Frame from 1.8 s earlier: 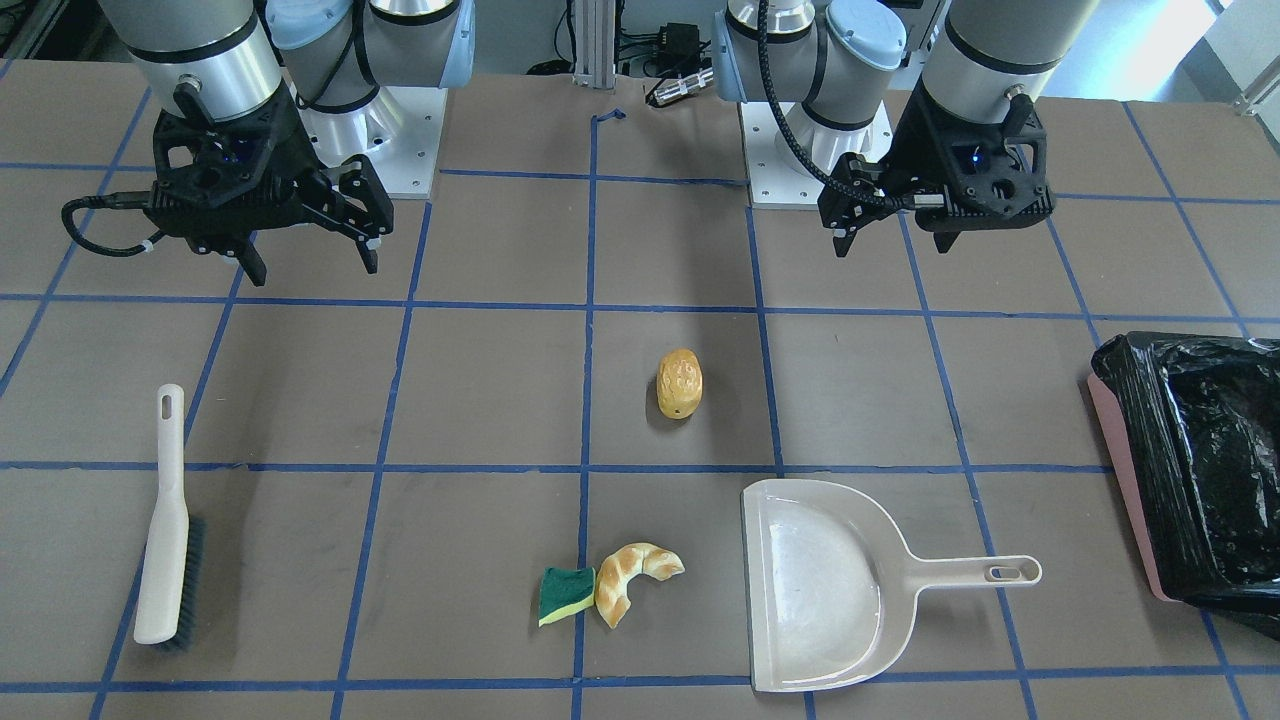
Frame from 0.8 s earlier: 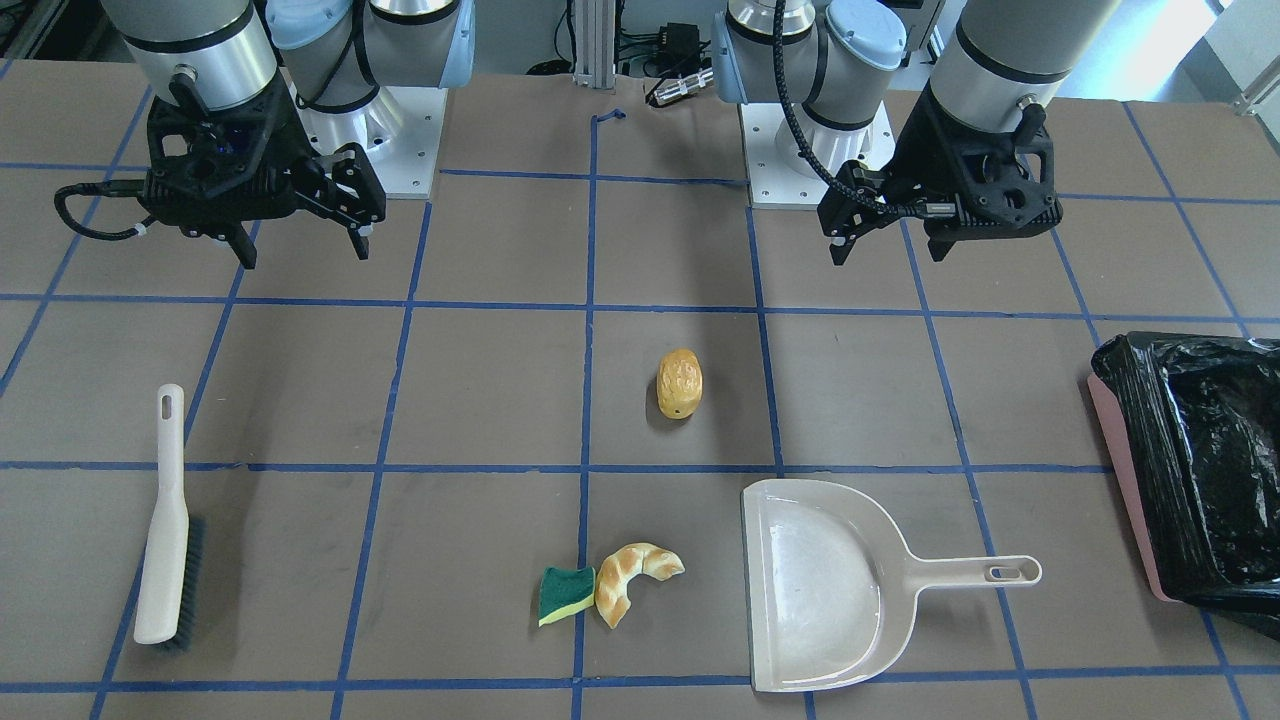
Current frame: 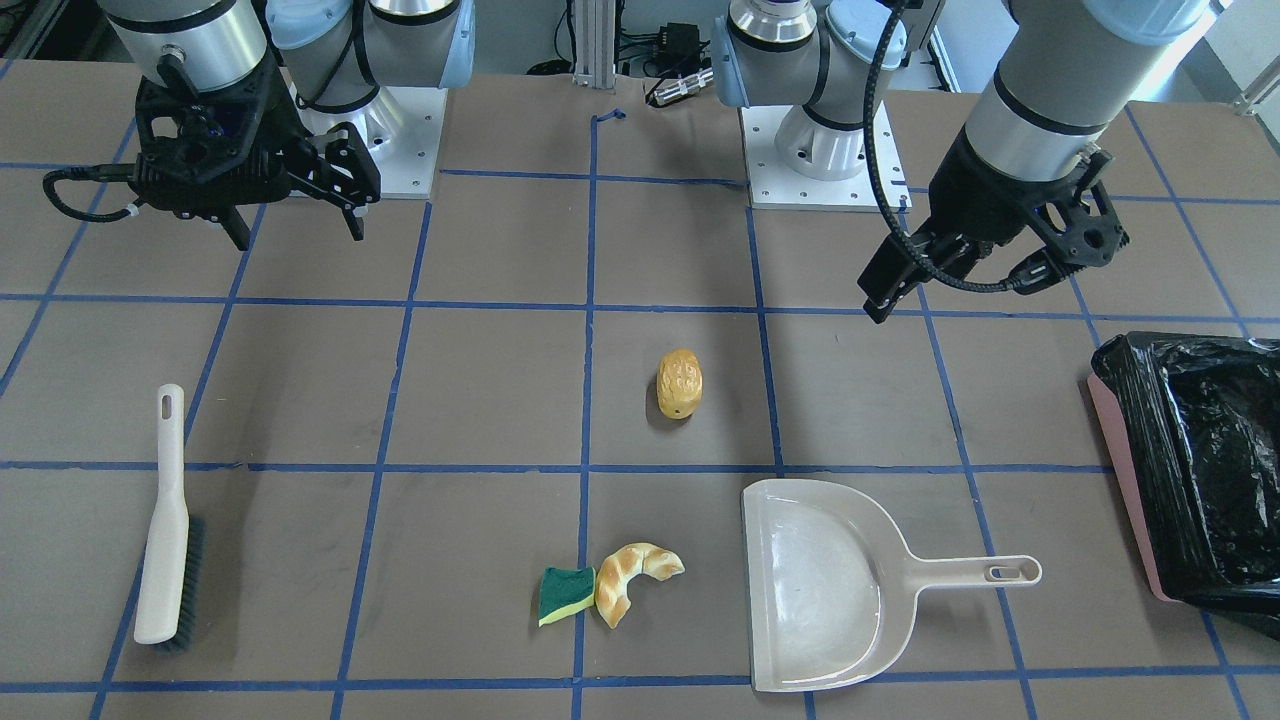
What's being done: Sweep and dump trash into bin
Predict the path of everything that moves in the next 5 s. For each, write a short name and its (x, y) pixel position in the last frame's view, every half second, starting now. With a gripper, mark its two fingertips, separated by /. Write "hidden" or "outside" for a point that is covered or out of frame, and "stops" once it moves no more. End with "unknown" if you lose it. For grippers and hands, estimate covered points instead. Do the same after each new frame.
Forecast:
robot's left gripper: (945, 283)/(875, 320) (945, 309)/(909, 375) (962, 343)/(952, 420) (969, 394)/(972, 475) (994, 471)/(1005, 556) (992, 525)/(1007, 605) (980, 538)/(996, 604) (967, 534)/(985, 600) (970, 539)/(988, 604) (958, 542)/(973, 604) (954, 554)/(962, 591)
robot's right gripper: (357, 236)/(252, 244) (358, 236)/(254, 245) (358, 239)/(254, 247) (356, 242)/(252, 249) (288, 262)/(182, 274) (197, 311)/(91, 329) (155, 358)/(54, 378) (190, 401)/(104, 418) (207, 402)/(125, 418) (208, 407)/(128, 424) (206, 412)/(140, 426)

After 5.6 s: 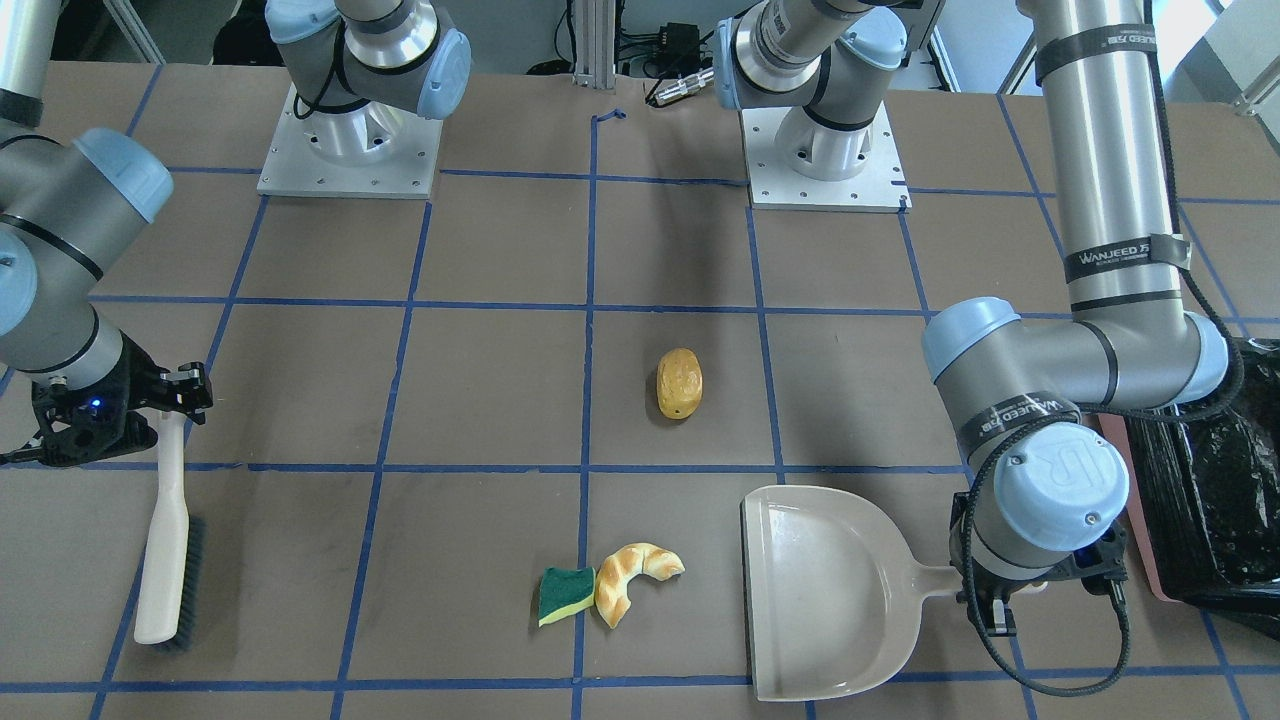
white hand brush: (166, 532) (166, 532) (168, 532) (174, 533) (184, 535) (223, 542) (309, 553) (415, 565) (510, 569) (565, 546) (613, 535)
white dustpan: (842, 590) (820, 602) (800, 607) (783, 598) (768, 590) stops
curved croissant: (632, 574) (632, 574) (631, 574) (628, 573) (626, 572) (626, 572) (626, 572) (626, 572) (633, 568) (664, 549) (696, 543)
green and yellow sponge: (566, 594) (566, 594) (565, 594) (564, 595) (562, 596) (562, 596) (562, 596) (562, 596) (570, 593) (608, 579) (651, 577)
robot's left gripper: (959, 568)/(966, 597) (951, 588)/(959, 619) (916, 584)/(922, 615) (896, 573)/(901, 604) (884, 560)/(889, 591) stops
robot's right gripper: (199, 417)/(145, 428) (201, 427)/(147, 437) (202, 430)/(151, 440) (193, 431)/(161, 437) (186, 433)/(161, 437) (222, 433)/(197, 436) (356, 439)/(332, 440) (445, 457)/(422, 457) (528, 459)/(506, 459) (581, 446)/(560, 444) (642, 429)/(621, 428)

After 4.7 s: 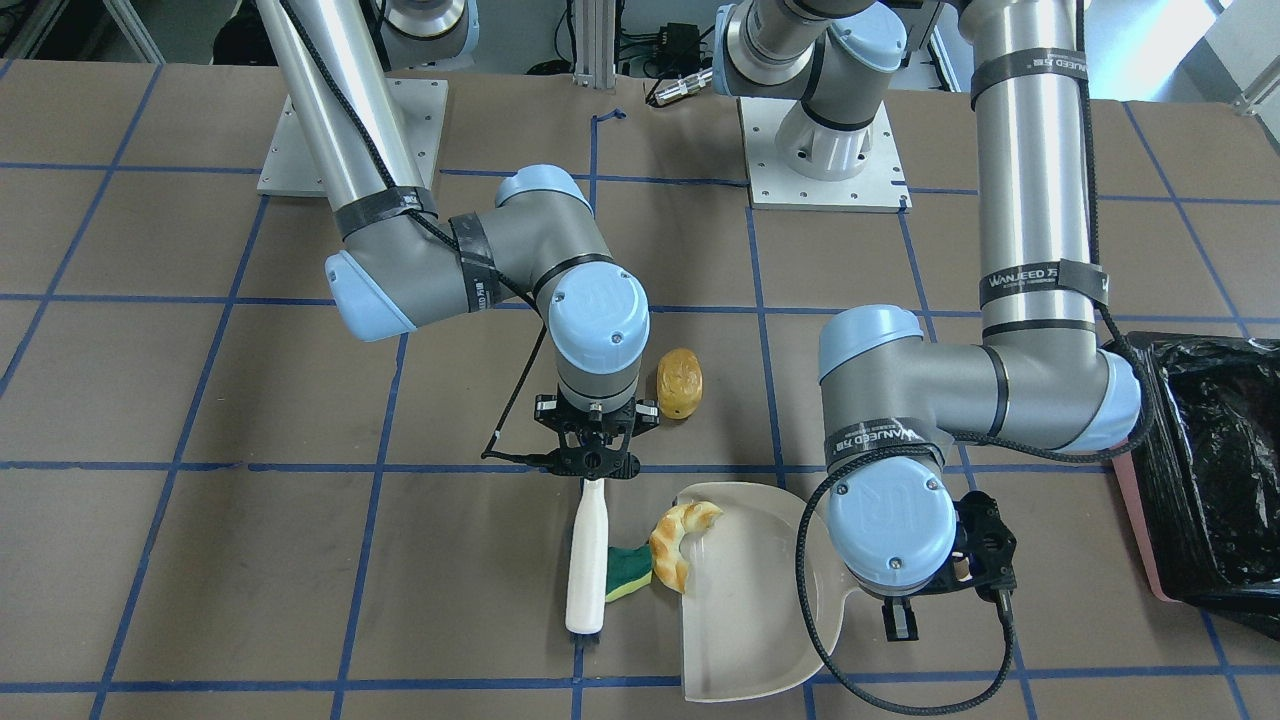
white hand brush: (590, 536) (633, 535) (676, 534) (661, 529) (628, 523) (601, 502) (592, 443) (589, 398) (591, 362) (593, 331) (606, 336)
white dustpan: (770, 588) (762, 587) (754, 586) (748, 581) (742, 575) (756, 557) (822, 509) (842, 465) (831, 423) (822, 387) (820, 396)
curved croissant: (678, 540) (712, 546) (746, 553) (753, 553) (753, 553) (769, 539) (830, 490) (846, 446) (834, 406) (822, 371) (824, 380)
green and yellow sponge: (626, 572) (673, 581) (720, 590) (724, 587) (716, 581) (727, 564) (788, 518) (808, 476) (800, 437) (794, 403) (796, 412)
robot's left gripper: (887, 560)/(893, 590) (885, 560)/(891, 590) (878, 561)/(882, 592) (842, 584)/(842, 614) (838, 585)/(836, 615) (878, 584)/(877, 613) (957, 535)/(957, 565) (956, 443)/(956, 471) (921, 395)/(923, 421) (930, 363)/(935, 388) (924, 370)/(929, 394)
robot's right gripper: (607, 436)/(586, 435) (670, 429)/(649, 427) (709, 427)/(688, 425) (687, 415)/(666, 412) (645, 412)/(623, 409) (616, 405)/(595, 403) (613, 348)/(591, 346) (593, 283)/(572, 281) (587, 258)/(567, 256) (616, 249)/(598, 247) (624, 256)/(606, 254)

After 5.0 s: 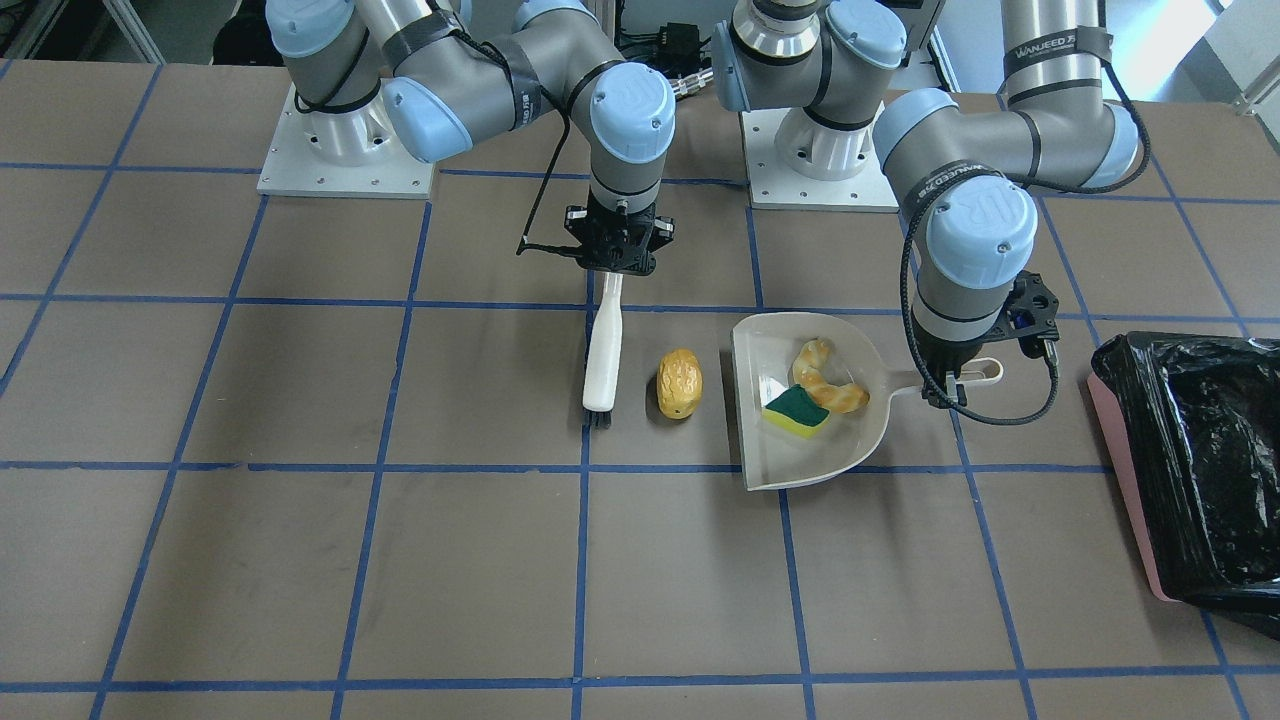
white hand brush: (606, 336) (623, 338) (642, 340) (682, 342) (703, 340) (708, 337) (684, 326) (657, 323) (618, 346) (578, 368) (508, 409)
white dustpan: (820, 396) (801, 402) (783, 408) (757, 414) (728, 412) (706, 409) (712, 405) (741, 402) (812, 400) (883, 399) (992, 398)
yellow-brown potato: (680, 384) (680, 384) (682, 384) (716, 382) (733, 394) (744, 402) (749, 399) (778, 398) (853, 400) (928, 401) (1039, 399)
curved croissant: (824, 380) (803, 385) (783, 390) (767, 398) (748, 418) (731, 432) (730, 427) (755, 424) (824, 424) (894, 424) (1001, 420)
green and yellow sponge: (796, 412) (775, 417) (755, 423) (741, 433) (719, 445) (701, 454) (701, 452) (724, 450) (793, 452) (862, 453) (974, 454)
robot's left gripper: (923, 370)/(929, 394) (900, 370)/(906, 393) (878, 374)/(884, 397) (852, 379)/(858, 402) (822, 387)/(826, 410) (809, 393)/(810, 416) (818, 393)/(818, 416) (830, 393)/(830, 416) (887, 394)/(887, 420) (987, 404)/(987, 431) (1124, 405)/(1127, 433)
robot's right gripper: (624, 256)/(606, 254) (630, 259)/(612, 257) (660, 260)/(642, 258) (699, 265)/(681, 263) (746, 267)/(727, 265) (725, 266)/(706, 263) (687, 247)/(668, 245) (674, 235)/(656, 232) (639, 227)/(620, 224) (594, 255)/(574, 253) (526, 299)/(504, 298)

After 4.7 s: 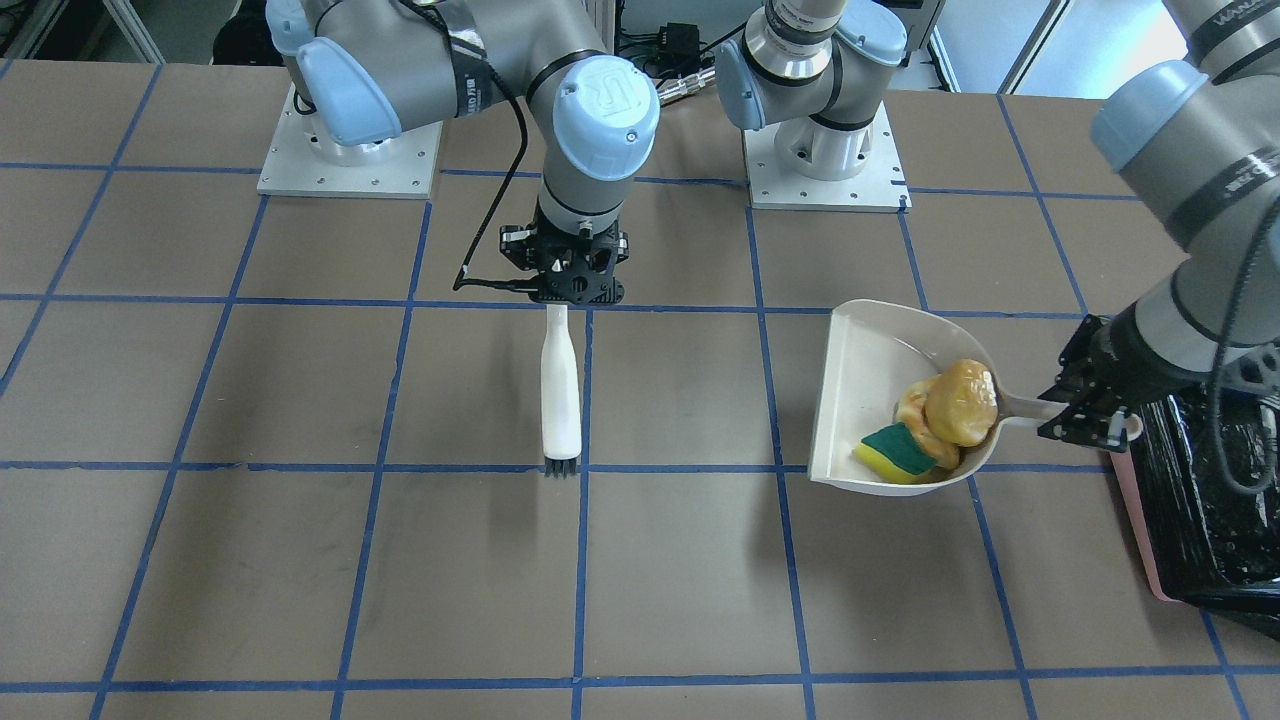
white hand brush: (560, 378) (465, 435) (351, 460) (234, 481) (160, 501) (156, 518) (161, 520) stops
white dustpan: (916, 398) (1056, 398) (1143, 402) (1223, 407) (1272, 410) hidden hidden hidden hidden hidden hidden
yellow-brown potato: (962, 402) (1104, 397) hidden hidden hidden hidden hidden hidden (1212, 470) (1208, 481) (1202, 498)
curved croissant: (926, 424) (1064, 417) hidden hidden hidden hidden hidden hidden (1240, 518) (1236, 518) (1230, 518)
green and yellow sponge: (894, 454) (1041, 454) hidden hidden hidden hidden hidden hidden hidden hidden hidden
robot's left gripper: (1044, 407)/(1045, 434) (1190, 396)/(1195, 424) outside outside outside outside outside outside outside outside outside
robot's right gripper: (565, 276)/(544, 275) (482, 320)/(459, 320) (379, 366)/(354, 367) (237, 379)/(211, 380) (187, 399)/(160, 398) (194, 409)/(170, 408) (199, 414)/(176, 413) (201, 416)/(177, 415) (198, 423)/(175, 422) stops

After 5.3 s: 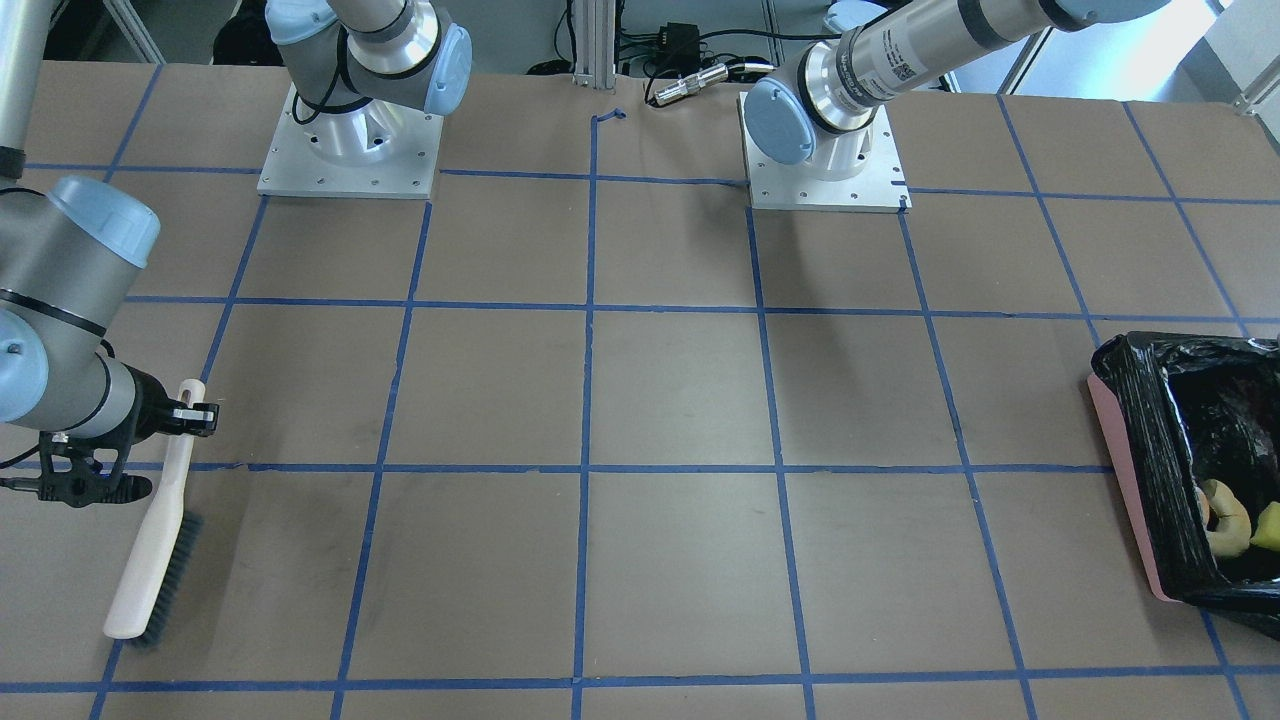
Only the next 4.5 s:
white dustpan: hidden hidden (1251, 433) (1165, 484) (1082, 542) (1011, 591) (954, 595) (897, 599) (875, 592) (864, 582)
robot's left gripper: outside outside outside outside (1231, 538)/(1237, 571) (1147, 584)/(1156, 617) (1071, 605)/(1080, 638) (1013, 585)/(1018, 616) (993, 564)/(999, 594) (978, 557)/(984, 587)
robot's right gripper: (201, 428)/(176, 427) (205, 433)/(160, 430) (201, 438)/(126, 433) (178, 413)/(86, 405) (191, 359)/(97, 352) (247, 286)/(148, 279) (287, 228)/(184, 224) (366, 217)/(266, 213) (385, 218)/(285, 215) (376, 222)/(276, 219)

